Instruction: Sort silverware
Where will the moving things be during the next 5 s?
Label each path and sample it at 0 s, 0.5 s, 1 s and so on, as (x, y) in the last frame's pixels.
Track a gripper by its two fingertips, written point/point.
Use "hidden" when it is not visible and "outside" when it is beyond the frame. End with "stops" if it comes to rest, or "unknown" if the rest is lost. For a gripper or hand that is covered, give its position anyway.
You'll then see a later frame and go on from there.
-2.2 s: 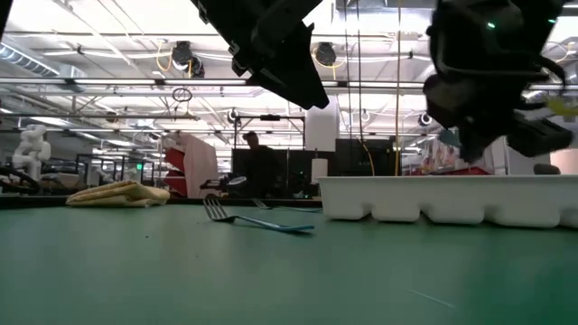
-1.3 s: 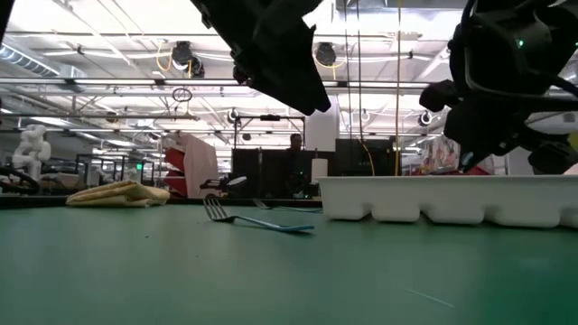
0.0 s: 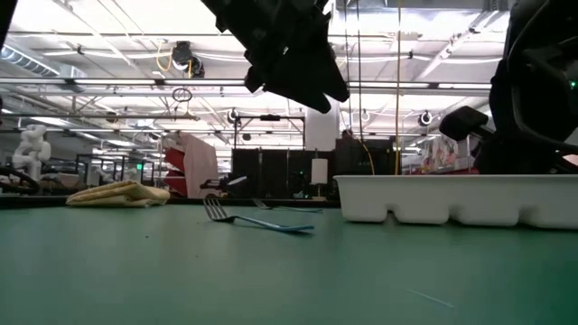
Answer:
robot's left gripper: (330, 110)/(346, 99) (320, 118)/(334, 111) (324, 115)/(338, 105) (294, 108)/(301, 107) (284, 163)/(277, 162) (285, 196)/(275, 200) (285, 203)/(275, 205) (283, 205)/(283, 205) (256, 180)/(255, 180) (271, 183)/(266, 183) (262, 187)/(265, 185)
robot's right gripper: (490, 201)/(482, 196) (493, 195)/(474, 183) (485, 163)/(468, 151) (446, 57)/(439, 55) outside outside outside outside outside outside outside

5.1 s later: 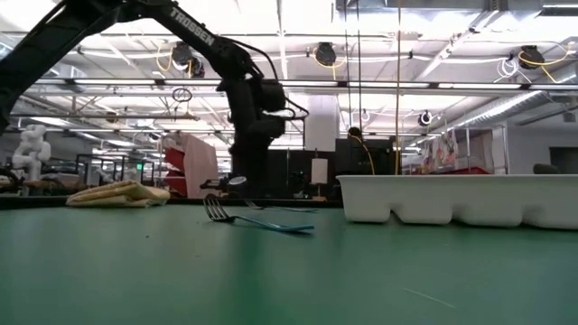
teal-handled fork: (279, 208) (279, 208) (279, 208) (280, 208) (282, 208) (287, 208) (287, 169) (315, 135) (333, 138) (346, 149) (359, 159)
robot's left gripper: (259, 180)/(265, 176) (235, 191)/(246, 187) (243, 194)/(254, 190) (246, 206)/(257, 201) (250, 206)/(259, 201) (256, 206)/(257, 205) (261, 157)/(261, 157) (295, 110)/(295, 110) (325, 90)/(325, 90) (334, 131)/(334, 131) (354, 137)/(354, 137)

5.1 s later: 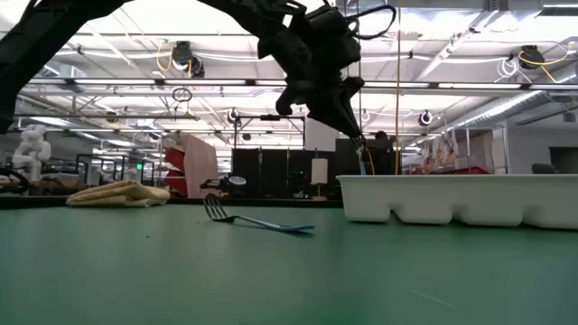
teal-handled spoon: hidden hidden hidden hidden hidden hidden hidden hidden hidden (215, 99) (265, 96)
robot's left gripper: (357, 136)/(356, 137) (362, 136)/(355, 140) (300, 95)/(302, 89) (92, 100)/(74, 91) outside outside outside outside outside (68, 130)/(68, 130) (201, 74)/(201, 74)

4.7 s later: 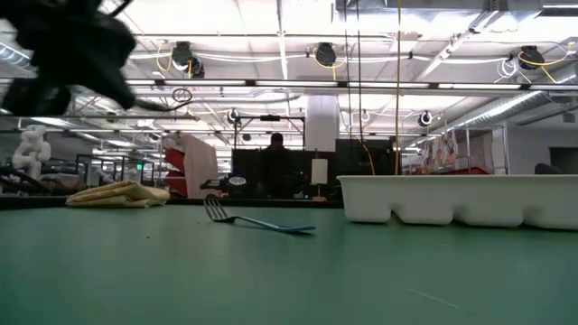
teal-handled spoon: (215, 99) (298, 94) (381, 89) (421, 104) (460, 119) (497, 139) (474, 144) (442, 122) (424, 132) (412, 137) (401, 142)
robot's left gripper: (126, 107)/(126, 107) (232, 76)/(232, 76) (323, 95)/(323, 95) (381, 112)/(381, 112) (409, 108)/(409, 108) (446, 104)/(446, 104) (427, 103)/(427, 103) (399, 92)/(399, 92) (389, 98)/(389, 98) (381, 101)/(381, 101) (378, 100)/(378, 100)
robot's right gripper: outside outside outside outside outside outside outside/(454, 5) (456, 54)/(465, 57) (417, 79)/(434, 82) (412, 90)/(425, 103) (388, 106)/(401, 120)

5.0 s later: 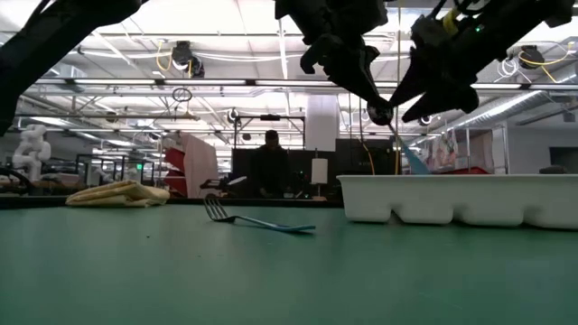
teal-handled spoon: (401, 142) (396, 143) (397, 141) (401, 138) (398, 143) (393, 146) (391, 143) (447, 116) (510, 125) (507, 165) (508, 182)
robot's left gripper: (378, 100)/(378, 100) (371, 106)/(371, 106) (370, 106)/(370, 106) (374, 104)/(374, 104) (377, 102)/(377, 102) (380, 100)/(380, 100) (358, 95)/(358, 96) (323, 82)/(323, 81) (318, 70)/(318, 66) (339, 17)/(339, 16) (307, 35)/(306, 34)
robot's right gripper: (388, 106)/(401, 120) (394, 92)/(406, 109) (387, 99)/(400, 114) (376, 110)/(389, 123) (378, 117)/(383, 123) (381, 121)/(381, 121) (378, 118)/(378, 118) (431, 105)/(431, 105) (494, 119)/(494, 119) (488, 150)/(488, 150) (502, 182)/(502, 182)

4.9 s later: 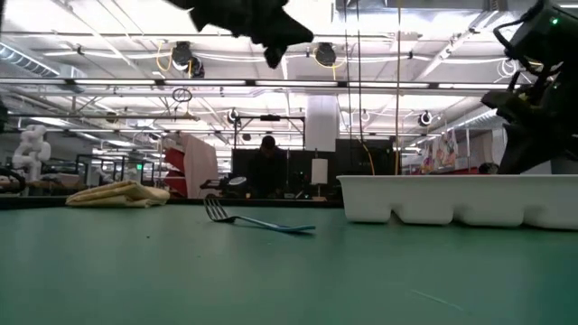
teal-handled fork: (256, 220) (256, 220) (256, 220) (256, 220) (256, 220) (256, 220) (272, 218) (299, 192) (323, 125) (338, 136) (348, 148)
robot's left gripper: (312, 37)/(312, 36) (284, 74)/(283, 71) (211, 142)/(213, 137) (196, 192)/(202, 185) (214, 193)/(226, 180) (206, 213)/(218, 200) (216, 232)/(219, 228) (248, 177)/(248, 177) (298, 95)/(298, 95) (325, 114)/(325, 114) (337, 118)/(337, 118)
robot's right gripper: (499, 177)/(499, 177) (503, 185)/(511, 190) (474, 127)/(487, 140) (476, 112)/(489, 124) (477, 112)/(488, 124) (477, 113)/(489, 124) (479, 114)/(491, 125) (480, 115)/(492, 126) (472, 109)/(485, 121) stops

